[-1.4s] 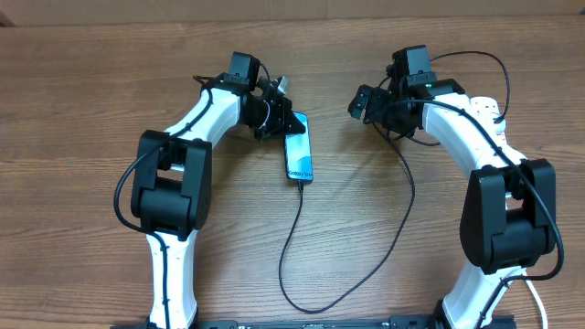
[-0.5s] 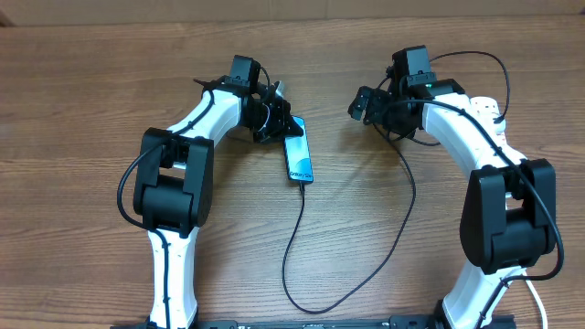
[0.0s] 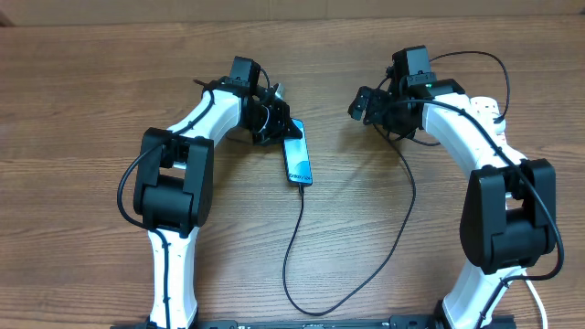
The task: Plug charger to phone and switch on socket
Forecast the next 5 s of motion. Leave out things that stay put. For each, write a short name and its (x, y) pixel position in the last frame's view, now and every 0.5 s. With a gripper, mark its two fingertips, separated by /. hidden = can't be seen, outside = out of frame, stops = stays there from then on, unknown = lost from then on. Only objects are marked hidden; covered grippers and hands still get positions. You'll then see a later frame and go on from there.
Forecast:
robot's left gripper: (300, 136)/(301, 136) (297, 140)/(302, 137) (296, 141)/(303, 136) (293, 144)/(303, 139) (283, 147)/(309, 133) (276, 148)/(308, 133) (259, 155)/(294, 142) (209, 127)/(253, 119) (191, 105)/(240, 95) stops
robot's right gripper: (353, 111)/(389, 124) (353, 111)/(389, 124) (353, 111)/(389, 124) (353, 112)/(389, 125) (353, 112)/(389, 125) (353, 112)/(389, 125) (353, 112)/(389, 125) (353, 112)/(389, 125) (353, 112)/(389, 125) (353, 112)/(389, 125) (386, 101)/(421, 121)

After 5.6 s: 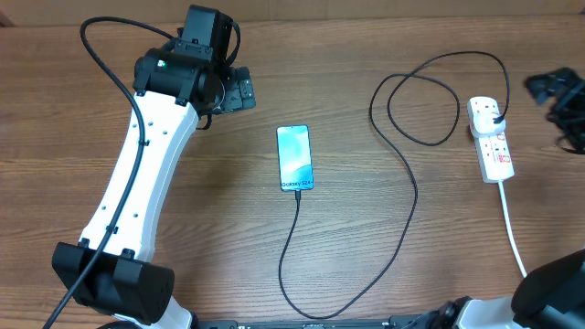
robot's right gripper: (528, 83)/(555, 114) (517, 100)/(539, 125) (507, 109)/(528, 133) (491, 109)/(514, 131) (482, 112)/(508, 133) (477, 113)/(503, 133) (476, 114)/(503, 134) (475, 113)/(501, 133) (473, 114)/(497, 135) (473, 113)/(497, 134) (484, 117)/(507, 145)

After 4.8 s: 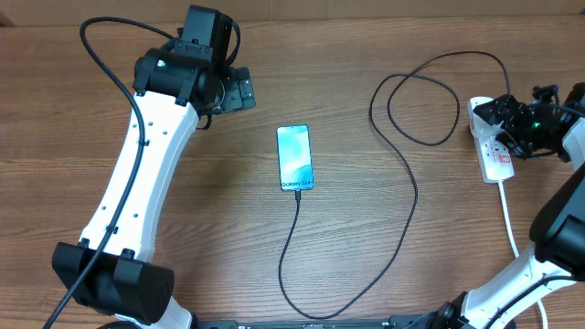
robot's left gripper: (191, 105)/(240, 95) (191, 105)/(240, 95) (191, 105)/(240, 95) (191, 105)/(240, 95) (191, 105)/(240, 95) (191, 105)/(240, 95) (184, 91)/(235, 79) (163, 73)/(217, 55) (157, 108)/(205, 94) (141, 158)/(185, 147) (137, 181)/(179, 170)
robot's right gripper: (477, 112)/(498, 138) (496, 113)/(521, 144) (526, 94)/(559, 126) stops

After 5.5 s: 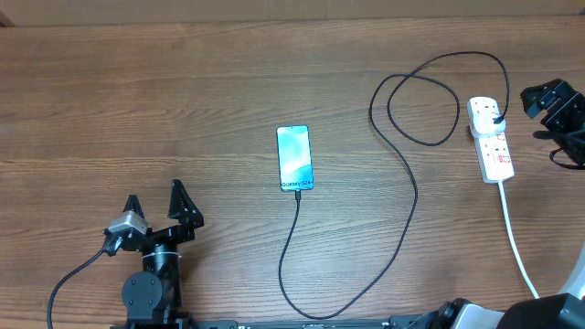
robot's left gripper: (135, 196)/(176, 181) (149, 197)/(196, 191) stops
robot's right gripper: (526, 95)/(559, 127) (526, 95)/(559, 127) (526, 95)/(559, 127) (526, 95)/(559, 127) (526, 95)/(559, 127) (526, 95)/(559, 127) (526, 98)/(558, 130) (505, 68)/(545, 92) (477, 45)/(526, 60) (449, 84)/(498, 88) (443, 132)/(492, 130)

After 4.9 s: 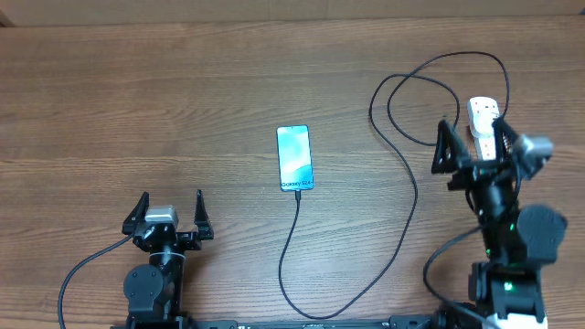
robot's right gripper: (445, 123)/(495, 121) (436, 156)/(485, 153) (428, 172)/(473, 169) (424, 181)/(469, 179) (422, 184)/(467, 182) (414, 188)/(462, 180) stops

